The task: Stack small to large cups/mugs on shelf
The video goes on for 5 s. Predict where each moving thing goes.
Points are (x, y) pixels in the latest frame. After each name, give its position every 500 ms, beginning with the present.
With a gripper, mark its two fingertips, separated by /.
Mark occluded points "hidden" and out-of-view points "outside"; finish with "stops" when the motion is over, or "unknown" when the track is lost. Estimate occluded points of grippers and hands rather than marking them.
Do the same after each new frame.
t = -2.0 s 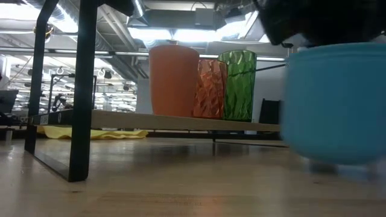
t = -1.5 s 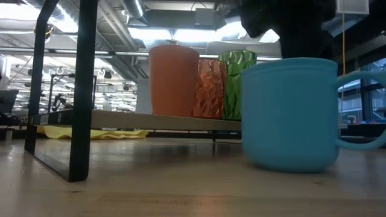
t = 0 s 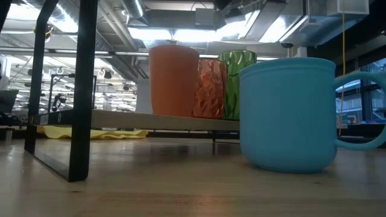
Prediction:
blue mug: (296, 114) (296, 114) (295, 114) (292, 114) (289, 113) (280, 113) (259, 99) (261, 37) (198, 23) (166, 19) (134, 15)
orange plastic cup: (174, 81) (174, 81) (174, 81) (174, 81) (174, 81) (174, 81) (174, 81) (169, 81) (148, 83) stops
robot's left gripper: outside outside (259, 13)/outside (263, 31)/(261, 13) (263, 59)/(260, 47) (257, 67)/(252, 56) (244, 90)/(240, 89) outside (174, 3)/(174, 3) outside outside

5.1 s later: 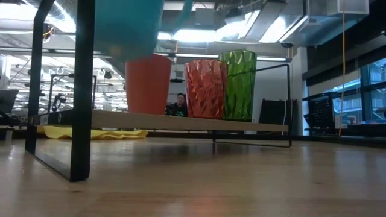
blue mug: (128, 14) (92, 30) (88, 48) (84, 48) (86, 60) (83, 64) (81, 65) (81, 65) (80, 65) (80, 66) (77, 66)
orange plastic cup: (148, 83) (145, 83) (134, 81) stops
wooden shelf with black metal frame: (154, 115) (150, 115) (135, 114) stops
red faceted cup: (206, 89) (204, 89) (197, 87) stops
robot's left gripper: outside outside (54, 23)/(54, 23) (55, 14)/(46, 8) (70, 18)/(69, 17) (55, 16)/(49, 11) outside (125, 8)/(122, 3) (136, 44)/(134, 40) (133, 47)/(131, 44) (115, 32)/(112, 27)

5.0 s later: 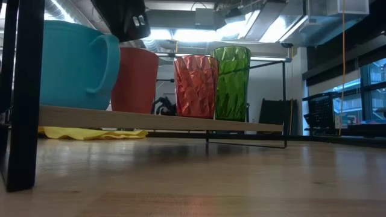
orange plastic cup: (133, 80) (133, 80) (137, 78) (140, 77) (142, 75) stops
robot's left gripper: (115, 32)/(112, 27) outside (135, 70)/(136, 69) (122, 87)/(123, 86) (145, 82)/(146, 81) (143, 78)/(144, 76) (118, 55)/(118, 54) (116, 67)/(116, 65) (121, 73)/(121, 71) (122, 77)/(122, 75) (126, 74)/(126, 72)
robot's right gripper: outside outside outside outside outside outside outside outside (160, 7)/(175, 35) (145, 42)/(145, 44) (144, 43)/(144, 44)

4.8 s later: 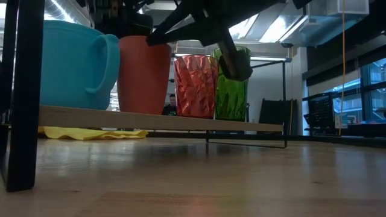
robot's left gripper: (124, 77)/(124, 75) (133, 68)/(133, 65) (139, 66)/(139, 63) (142, 69)/(142, 66) (141, 71)/(141, 68) outside outside outside outside (91, 2)/outside (91, 51)/(90, 50)
robot's right gripper: (144, 43)/(144, 43) (144, 48)/(144, 48) (146, 50)/(146, 50) (152, 59)/(153, 60) (147, 48)/(149, 53) outside outside outside outside outside (342, 30)/(334, 33)

